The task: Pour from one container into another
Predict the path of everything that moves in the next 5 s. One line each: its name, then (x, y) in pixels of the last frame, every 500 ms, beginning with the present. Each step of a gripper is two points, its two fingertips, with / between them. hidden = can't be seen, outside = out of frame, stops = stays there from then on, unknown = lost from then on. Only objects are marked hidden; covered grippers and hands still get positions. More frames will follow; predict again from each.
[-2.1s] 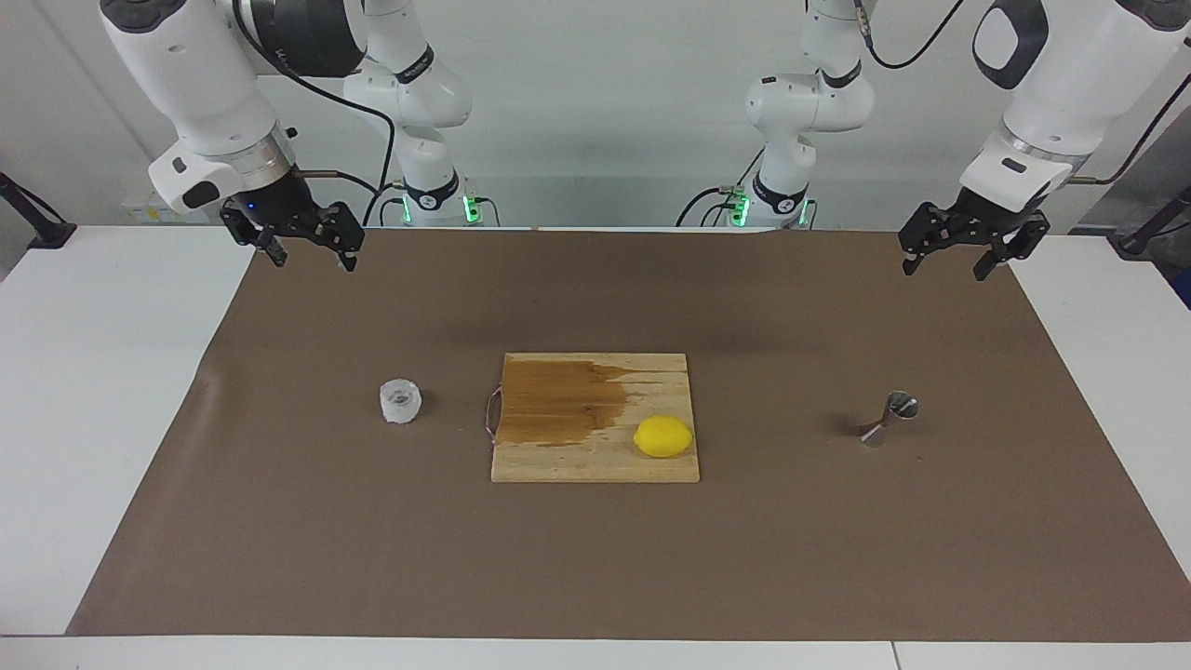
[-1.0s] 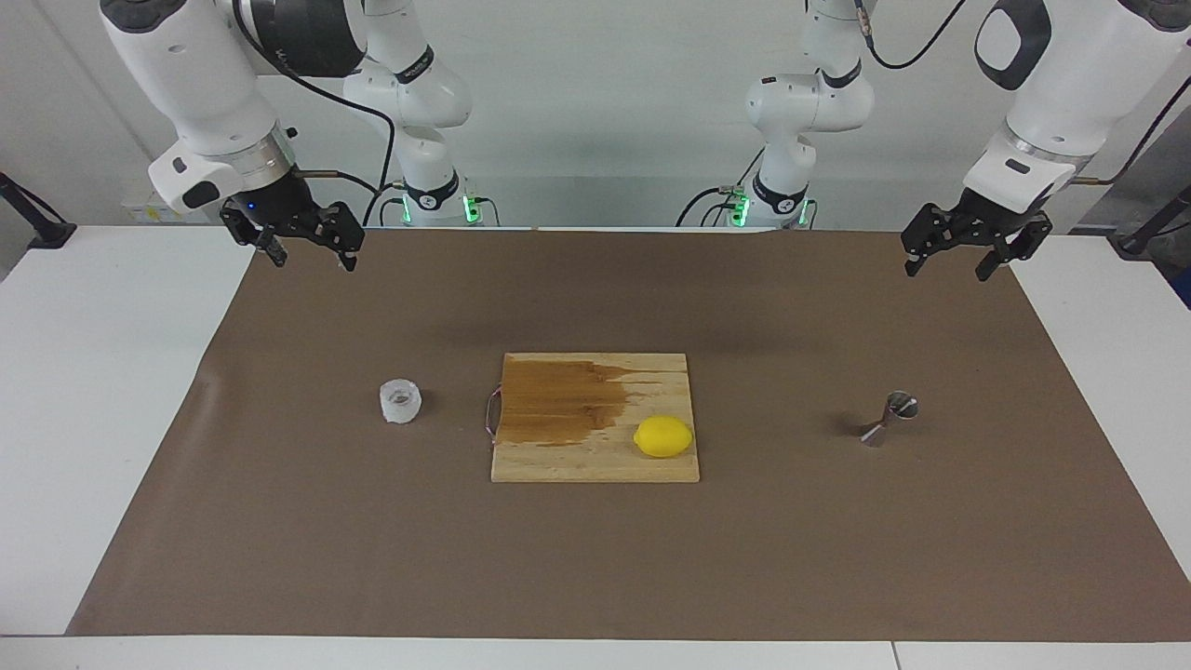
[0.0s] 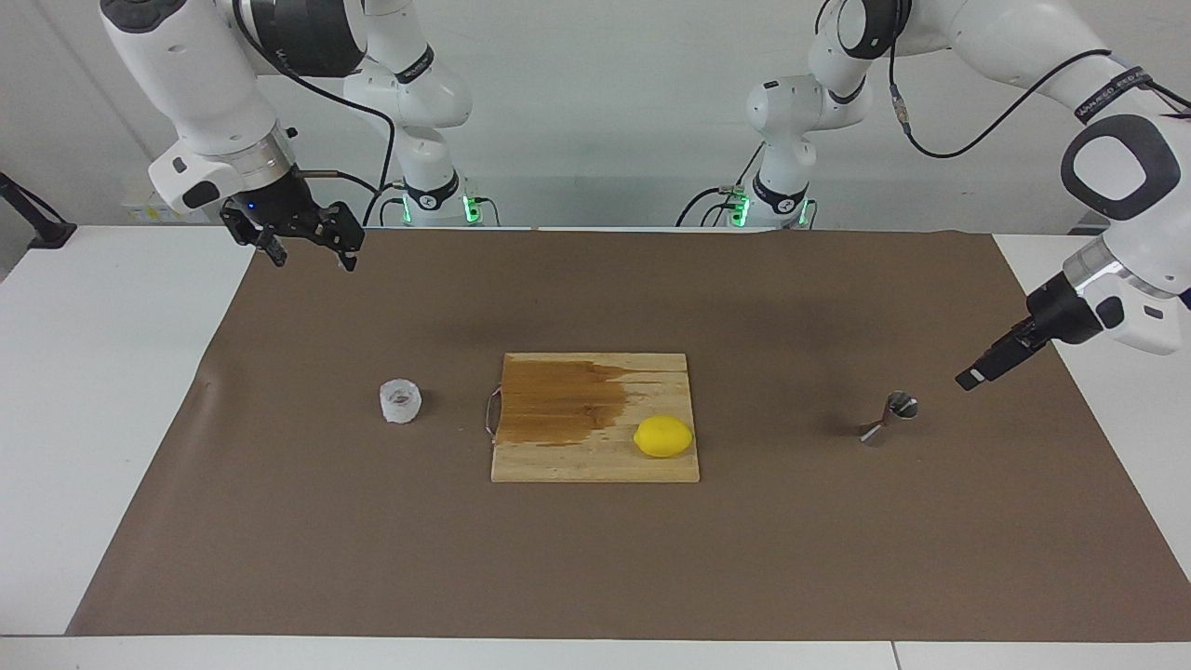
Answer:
metal jigger: (888, 417) (888, 417) (888, 417) (888, 417) (888, 417) (887, 415) (884, 411) (887, 404) (846, 391) (759, 374) (684, 365)
robot's left gripper: (967, 383)/(994, 359) (979, 457)/(972, 414) (978, 486)/(947, 437) (953, 471)/(923, 423) (903, 450)/(881, 403) (894, 445)/(872, 399) (878, 429)/(870, 414) (876, 425)/(872, 420) (836, 410)/(833, 404) (738, 378)/(736, 372) (633, 372)/(632, 366)

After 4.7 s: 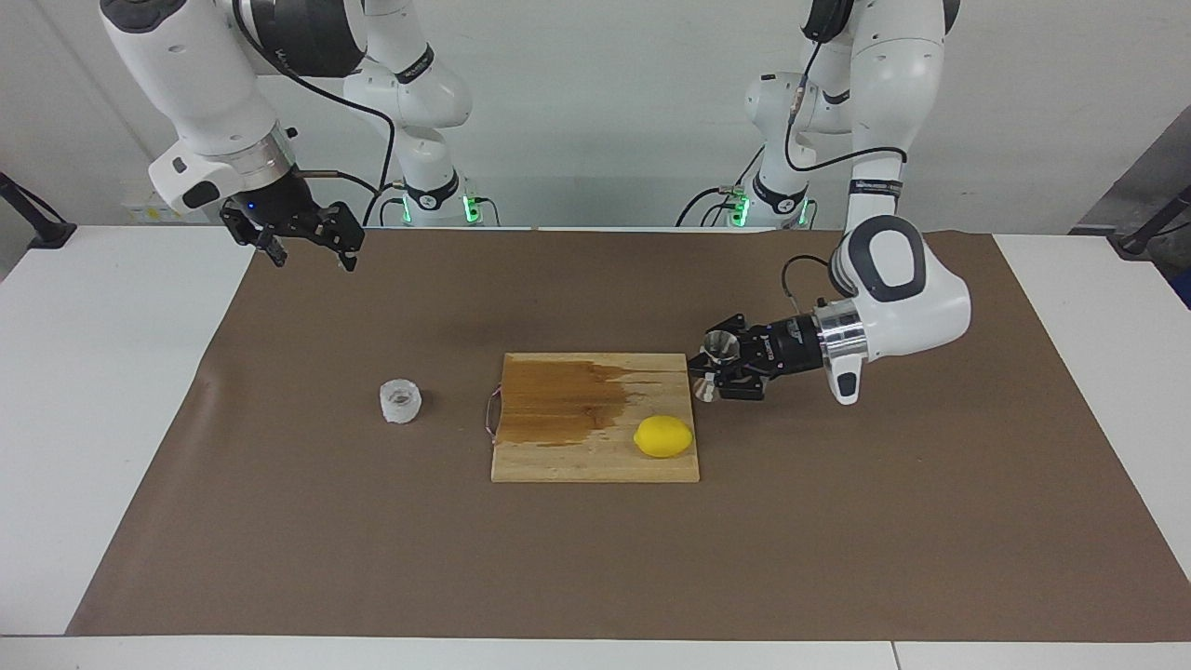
metal jigger: (715, 365) (658, 366) (608, 368) (591, 377) (589, 384) (594, 388) stops
robot's left gripper: (687, 374)/(686, 368) (600, 369)/(598, 363) (584, 384)/(582, 378) (565, 392)/(564, 387) (567, 400)/(566, 394) (580, 418)/(569, 378) (582, 408)/(576, 365) (590, 391)/(591, 352) (610, 383)/(623, 352) (652, 383)/(684, 364) (712, 369)/(761, 362)
robot's right gripper: (284, 261)/(349, 265) (284, 261)/(349, 265) (284, 261)/(349, 265) (284, 261)/(349, 265) (284, 261)/(349, 265) (284, 261)/(349, 265) (284, 261)/(349, 265) (284, 261)/(349, 265) (242, 254)/(305, 263) (256, 258)/(322, 243) (250, 310)/(303, 271)

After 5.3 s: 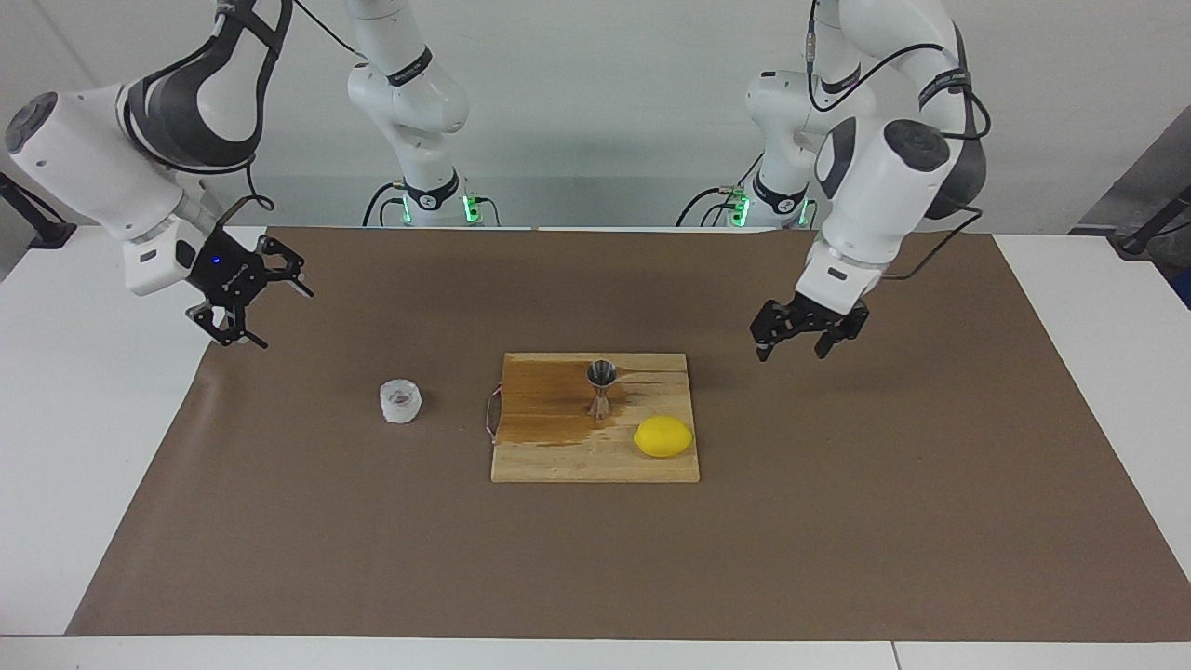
small clear glass cup: (400, 400) (400, 400) (400, 400) (400, 400) (400, 402) (404, 403) (455, 384) (520, 374) (553, 371) (564, 369) (569, 365)
robot's left gripper: (767, 356)/(821, 354) (901, 295)/(963, 298) (924, 287)/(992, 288) (905, 282)/(969, 283) (903, 275)/(966, 277) stops
robot's right gripper: (265, 345)/(307, 298) (304, 387)/(329, 338) (352, 411)/(371, 365) (388, 423)/(404, 378) (403, 428)/(416, 390) (412, 424)/(420, 400) (463, 404)/(471, 378) (521, 399)/(531, 374) (549, 396)/(559, 373) (556, 395)/(564, 373) (569, 384)/(573, 365)

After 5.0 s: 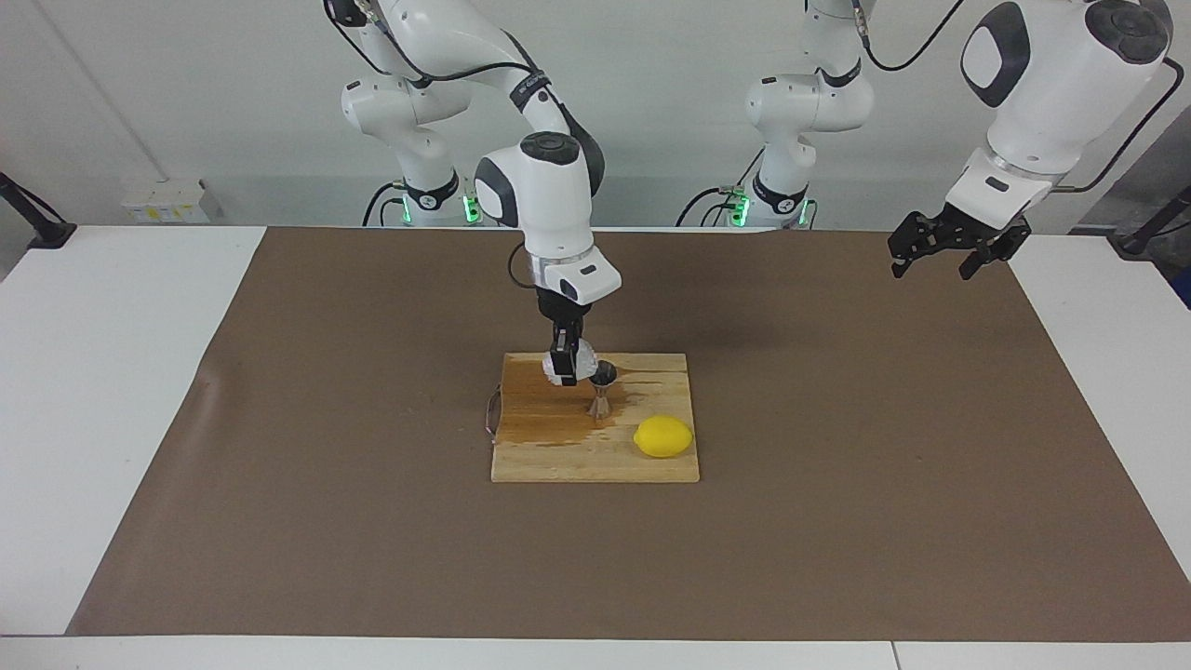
small clear glass cup: (569, 365) (568, 363) (548, 359) (523, 354) (460, 366) (405, 375) (394, 388) (404, 398) stops
robot's right gripper: (570, 385)/(574, 365) (569, 383)/(573, 364) (568, 377)/(576, 356) (532, 376)/(542, 352) (468, 393)/(480, 367) (401, 397)/(413, 372) (408, 413)/(417, 391) (399, 425)/(416, 383) (345, 405)/(361, 364) (337, 386)/(366, 342) (343, 380)/(390, 346)

